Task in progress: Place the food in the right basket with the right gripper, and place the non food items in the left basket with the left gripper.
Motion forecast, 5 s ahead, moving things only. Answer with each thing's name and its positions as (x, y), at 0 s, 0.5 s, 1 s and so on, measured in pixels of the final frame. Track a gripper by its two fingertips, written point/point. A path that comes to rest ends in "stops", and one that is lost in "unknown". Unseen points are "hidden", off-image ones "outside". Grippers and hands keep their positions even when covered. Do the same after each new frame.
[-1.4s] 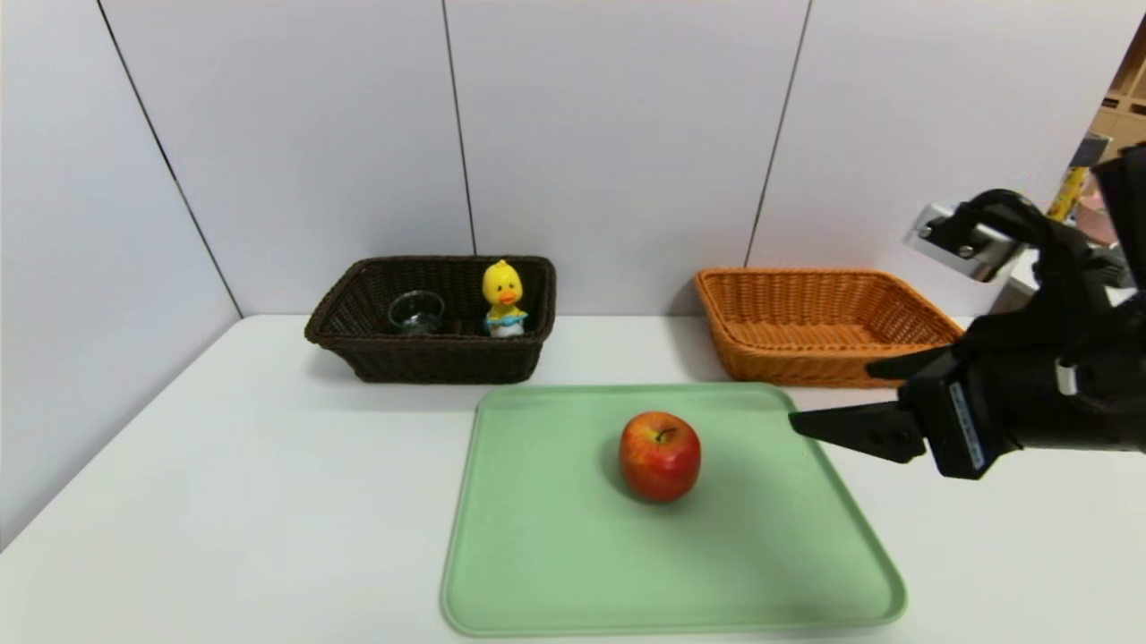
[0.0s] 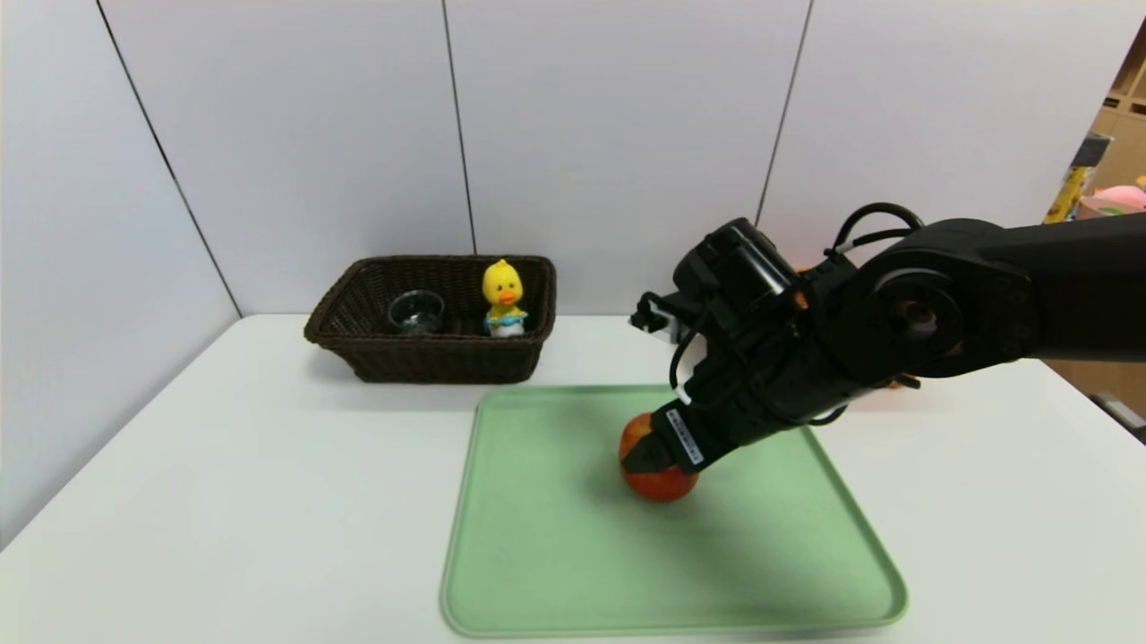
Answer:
red apple: (659, 456) (659, 456) (659, 456) (660, 456) (664, 446) (673, 424) (747, 311) (803, 265) (809, 290) (804, 312) (799, 318)
right gripper: (621, 465)/(697, 404) (619, 473)/(685, 416) (615, 478)/(677, 425) (618, 479)/(670, 434) (622, 468)/(670, 426) (630, 445)/(678, 404) (702, 323)/(749, 296) (757, 270)/(801, 252) (770, 293)/(811, 277) (768, 314)/(806, 299) (761, 322)/(809, 301)

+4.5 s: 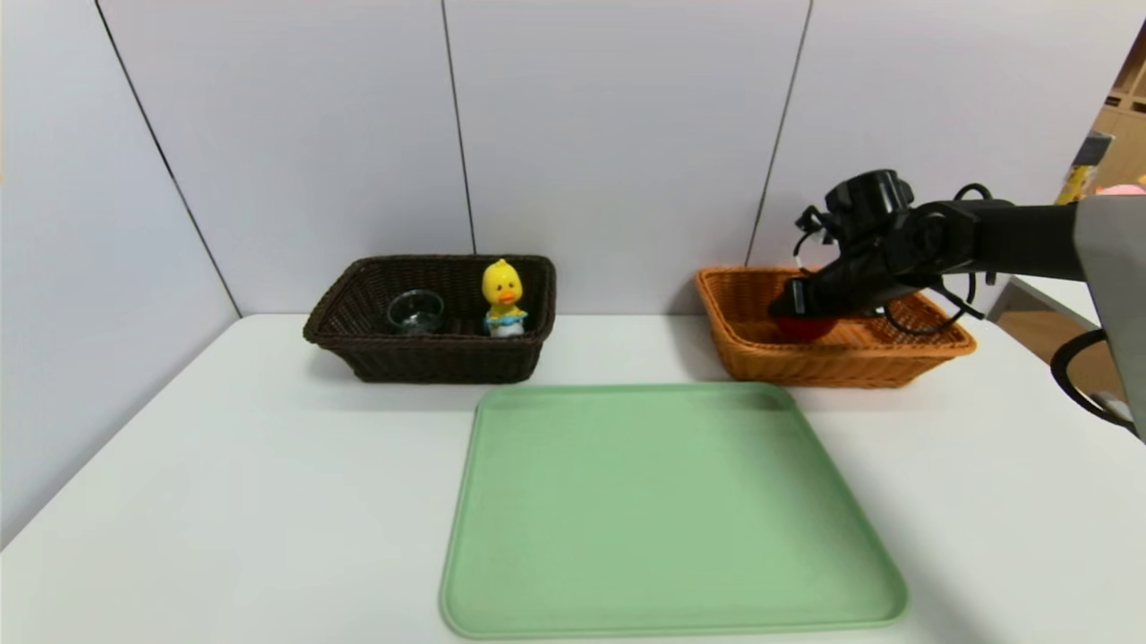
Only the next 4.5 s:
right gripper: (768, 313)/(806, 299) (761, 321)/(809, 300) (790, 305)/(841, 285) (822, 287)/(875, 268) outside outside outside outside outside outside

